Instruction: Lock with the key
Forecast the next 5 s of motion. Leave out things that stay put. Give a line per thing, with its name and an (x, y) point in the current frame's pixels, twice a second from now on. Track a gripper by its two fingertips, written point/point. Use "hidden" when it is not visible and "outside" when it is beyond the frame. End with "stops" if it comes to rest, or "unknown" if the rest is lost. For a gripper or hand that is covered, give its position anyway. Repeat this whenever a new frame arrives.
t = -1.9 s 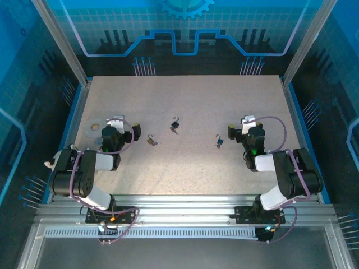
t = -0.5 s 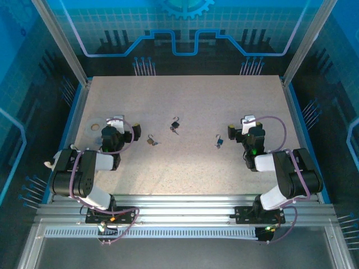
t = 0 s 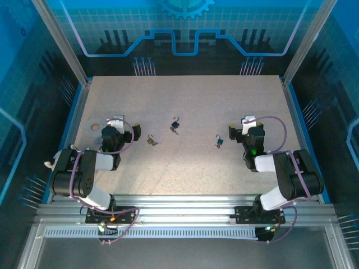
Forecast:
robot's left gripper: (118, 124)/(136, 124) (111, 105)/(129, 98) (127, 128)/(140, 116) (133, 144)/(150, 134) (135, 148)/(152, 139) (139, 146)/(153, 139) (141, 145)/(153, 139) (143, 145)/(152, 140) (144, 145)/(150, 141) stops
robot's right gripper: (234, 125)/(253, 123) (230, 109)/(252, 108) (229, 113)/(249, 116) (214, 127)/(235, 125) (209, 132)/(229, 127) (204, 136)/(224, 129) stops

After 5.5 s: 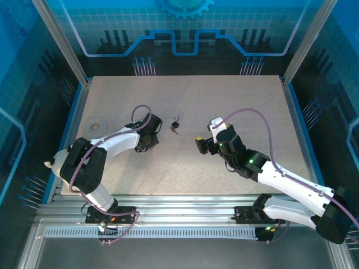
robot's left gripper: (146, 143)/(149, 142) (149, 143)/(152, 143) (156, 143)/(159, 143) (166, 144)/(169, 144) (177, 145)/(179, 146) (181, 146)/(183, 146) (183, 147)/(185, 147) stops
robot's right gripper: (200, 137)/(221, 128) (198, 139)/(217, 130) (198, 138)/(216, 131) (197, 138)/(213, 133) (195, 139)/(207, 136) (193, 141)/(200, 139) (191, 141)/(196, 140) (189, 143)/(193, 142) (190, 143)/(192, 143) stops

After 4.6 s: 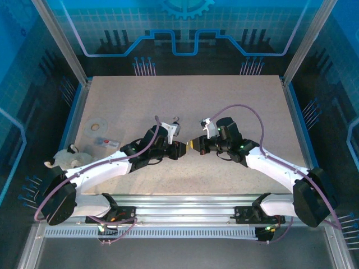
brass padlock with keys: (186, 146) (186, 147) (186, 147) (186, 147) (185, 148) (185, 149) (185, 150) (185, 152) (186, 154) (187, 155) (187, 157)
robot's left gripper: (184, 147)/(186, 148) (183, 147)/(188, 149) (181, 147)/(189, 149) (181, 149)/(189, 151) (182, 149)/(188, 151) (183, 149)/(186, 150) (184, 150)/(185, 150) (184, 152)/(185, 152) (186, 153)/(187, 153) (187, 158)/(187, 159) (189, 159)/(189, 160)

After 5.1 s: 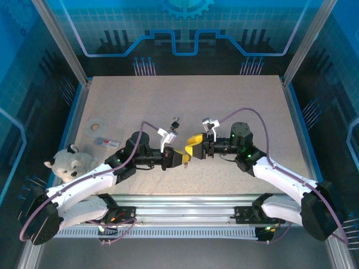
brass padlock with keys: (187, 157) (186, 155) (186, 156) (187, 156) (187, 156) (187, 156) (186, 156) (185, 156) (183, 155) (181, 154) (179, 154)
robot's left gripper: (187, 157)/(188, 157) (186, 153)/(186, 153) (186, 155)/(186, 155) (186, 156)/(186, 156) (186, 156)/(186, 156) (186, 156)/(186, 156) (185, 156)/(186, 156) (185, 155)/(185, 155) (182, 153)/(182, 153) (180, 152)/(180, 152) (178, 152)/(178, 152)
robot's right gripper: (187, 148)/(188, 142) (185, 153)/(185, 147) (185, 151)/(186, 146) (186, 148)/(187, 146) (187, 147)/(187, 147) (187, 147)/(187, 147) (186, 147)/(186, 147) (186, 146)/(186, 146) (184, 145)/(184, 145) (181, 145)/(181, 145) (180, 145)/(180, 145)

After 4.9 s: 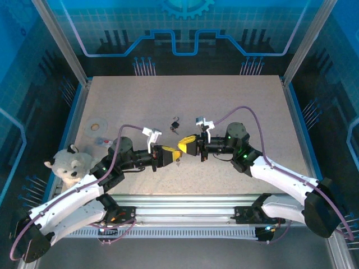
brass padlock with keys: (179, 154) (178, 154) (180, 153) (176, 168) (178, 169) (177, 168) (177, 168) (176, 168) (175, 169) (173, 169) (170, 169)
robot's left gripper: (178, 152)/(178, 152) (177, 152)/(177, 152) (179, 153)/(179, 153) (175, 167)/(176, 168) (178, 170)/(178, 170) (177, 168)/(178, 169) (177, 167)/(177, 168) (176, 168)/(176, 168) (175, 168)/(175, 168) (173, 169)/(173, 170) (169, 168)/(169, 168)
robot's right gripper: (180, 145)/(180, 145) (181, 148)/(181, 144) (185, 154)/(188, 144) (188, 154)/(190, 143) (186, 159)/(186, 151) (184, 163)/(183, 157) (183, 163)/(182, 159) (182, 160)/(182, 159) (182, 160)/(182, 160) (179, 162)/(179, 162) (175, 162)/(175, 162)

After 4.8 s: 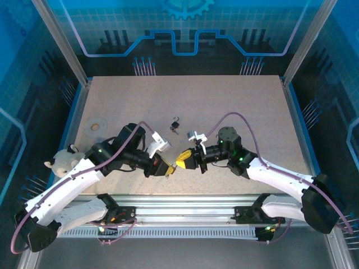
brass padlock with keys: (171, 170) (167, 169) (166, 167) (165, 163) (164, 148) (163, 141) (164, 140) stops
robot's left gripper: (171, 169)/(171, 169) (167, 167)/(167, 167) (164, 166)/(164, 167) (165, 163)/(165, 163) (162, 147)/(162, 147) (161, 140)/(161, 140) stops
robot's right gripper: (177, 162)/(177, 162) (172, 162)/(172, 162) (168, 163)/(168, 163) (171, 159)/(171, 159) (186, 159)/(185, 150) (180, 157)/(181, 149) (173, 151)/(174, 146) (168, 147)/(170, 145) (166, 143)/(167, 142) stops

